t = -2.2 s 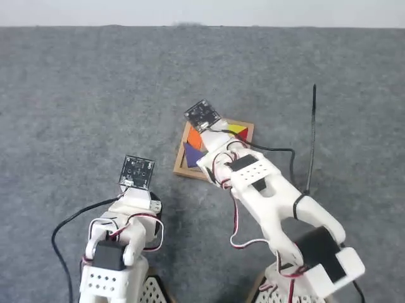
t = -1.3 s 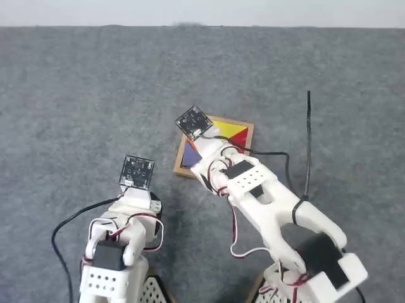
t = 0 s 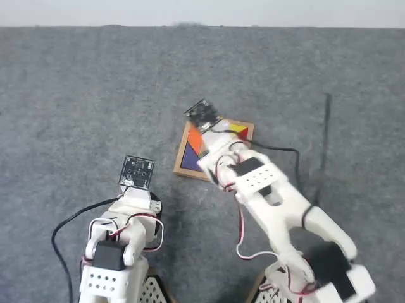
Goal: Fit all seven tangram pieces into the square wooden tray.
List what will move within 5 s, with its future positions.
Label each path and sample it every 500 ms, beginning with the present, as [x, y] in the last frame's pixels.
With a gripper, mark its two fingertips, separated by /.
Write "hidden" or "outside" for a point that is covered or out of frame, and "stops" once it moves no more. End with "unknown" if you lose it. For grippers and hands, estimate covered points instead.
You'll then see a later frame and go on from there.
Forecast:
right gripper: [211, 158]/[216, 154] [258, 159]/[263, 157] [259, 165]/[264, 162] [260, 172]/[264, 167] [261, 178]/[265, 173] [262, 176]/[264, 171] [263, 172]/[266, 167] [267, 168]/[271, 164] [263, 166]/[267, 161] [259, 166]/[263, 161] [257, 173]/[261, 169]

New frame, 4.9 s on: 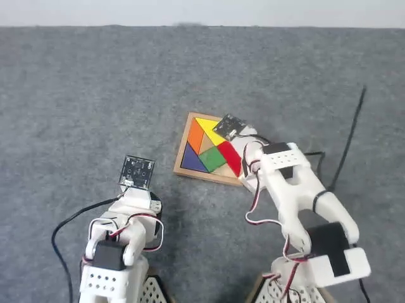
right gripper: [257, 173]/[261, 169] [258, 173]/[261, 169] [267, 168]/[271, 164] [272, 161]/[277, 158] [258, 167]/[262, 163] [258, 173]/[262, 168] [261, 169]/[265, 165] [263, 166]/[267, 161] [258, 167]/[263, 161] [256, 168]/[264, 160] [256, 167]/[267, 157]

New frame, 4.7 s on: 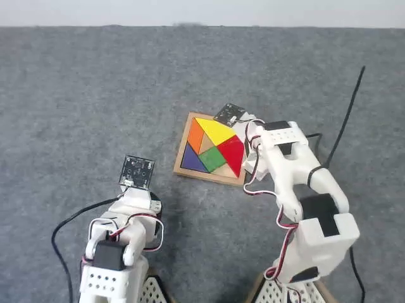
right gripper: [256, 169]/[265, 159] [256, 166]/[269, 156] [256, 166]/[269, 156] [254, 170]/[266, 159] [252, 175]/[263, 162] [250, 179]/[261, 165] [253, 180]/[263, 166] [256, 175]/[262, 166] [239, 169]/[245, 160] [219, 165]/[224, 155] [212, 165]/[216, 155]

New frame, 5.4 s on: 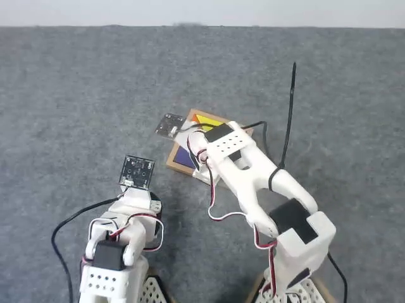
right gripper: [212, 165]/[216, 155] [214, 160]/[223, 155] [215, 155]/[225, 158] [214, 155]/[223, 160] [217, 153]/[227, 163] [223, 143]/[237, 152] [227, 142]/[240, 147] [230, 150]/[239, 151] [232, 158]/[239, 156] [226, 160]/[232, 157] [218, 160]/[224, 157]

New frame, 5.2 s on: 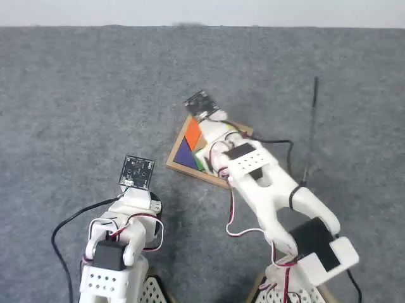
right gripper: [215, 160]/[220, 157] [215, 162]/[220, 159] [222, 165]/[227, 161] [234, 169]/[239, 165] [230, 174]/[235, 170] [225, 175]/[230, 171] [229, 170]/[234, 166] [245, 172]/[252, 169] [265, 181]/[275, 178] [288, 179]/[299, 178] [303, 184]/[315, 184]

